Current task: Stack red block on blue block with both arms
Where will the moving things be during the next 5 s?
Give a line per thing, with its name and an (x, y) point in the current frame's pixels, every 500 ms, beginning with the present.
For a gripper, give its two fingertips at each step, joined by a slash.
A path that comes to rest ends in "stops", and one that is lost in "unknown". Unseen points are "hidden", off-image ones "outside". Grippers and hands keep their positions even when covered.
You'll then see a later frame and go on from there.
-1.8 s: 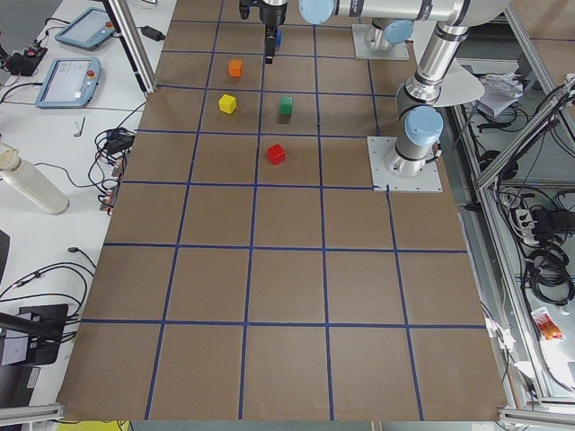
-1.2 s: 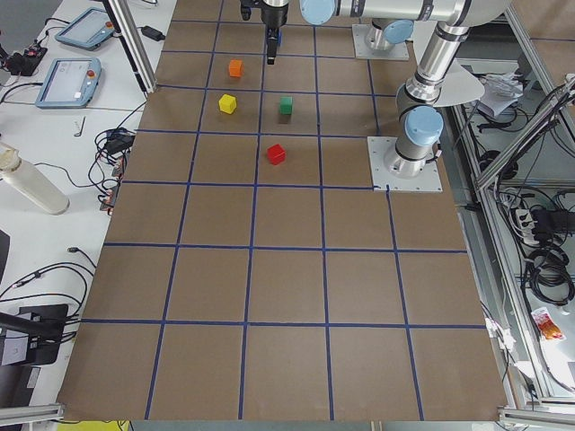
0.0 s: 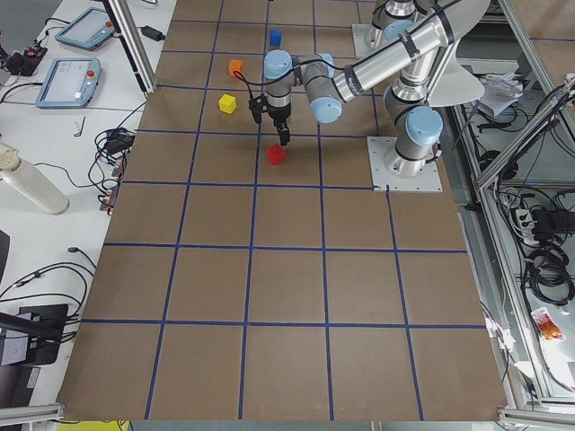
red block: (276, 154) (275, 154) (273, 154) (272, 153) (269, 112) (266, 76) (271, 78) (275, 81) stops
robot's left gripper: (284, 145)/(277, 127) (284, 157)/(277, 140) (282, 162)/(275, 146) (274, 157)/(270, 147) (258, 114)/(257, 104) (266, 80)/(265, 71) (274, 81)/(274, 72) (276, 85)/(276, 76) (270, 80)/(270, 65) (261, 85)/(260, 69) (263, 92)/(263, 74)
robot's right gripper: (270, 2)/outside (270, 2)/outside (271, 4)/outside (272, 4)/outside (272, 5)/outside (271, 2)/outside (271, 1)/outside (271, 1)/outside (271, 2)/outside (273, 13)/outside (271, 52)/(276, 39)

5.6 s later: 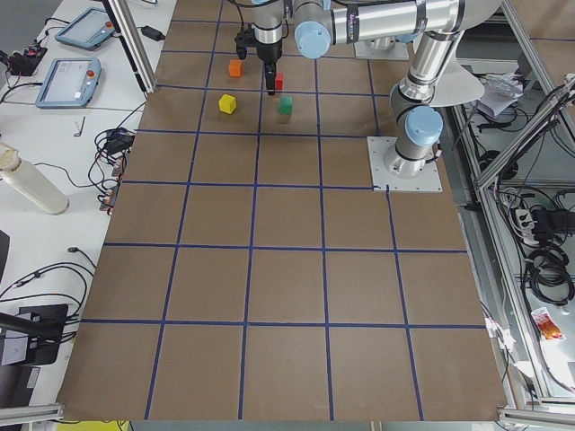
red block: (277, 82) hidden hidden hidden hidden hidden hidden (276, 26) stops
robot's right gripper: (270, 78)/(274, 64) (272, 85)/(275, 72) (271, 83)/(272, 74) (267, 57)/(269, 49) (263, 27)/(264, 19) (267, 22)/(268, 15) (267, 24)/(269, 17) (269, 27)/(272, 20) stops

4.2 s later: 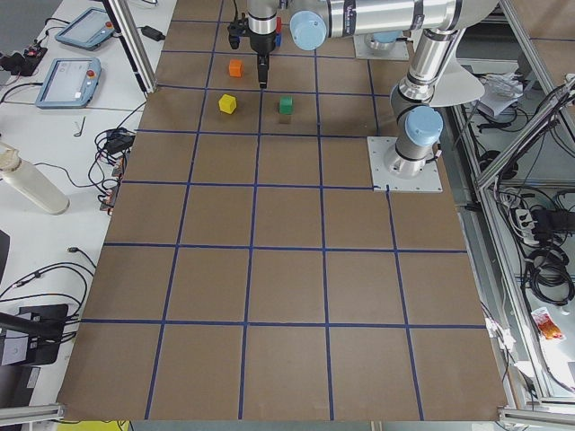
robot's left gripper: (264, 88)/(264, 69) (264, 89)/(264, 69) (264, 89)/(264, 69) (263, 89)/(264, 70) (263, 90)/(264, 71) (263, 89)/(263, 70) (264, 83)/(264, 64) (264, 76)/(264, 57) stops
robot's right gripper: (269, 27)/(271, 20) (268, 28)/(271, 21) (268, 29)/(270, 23) (268, 29)/(270, 23) (268, 30)/(271, 21) (264, 19)/(267, 7) outside stops

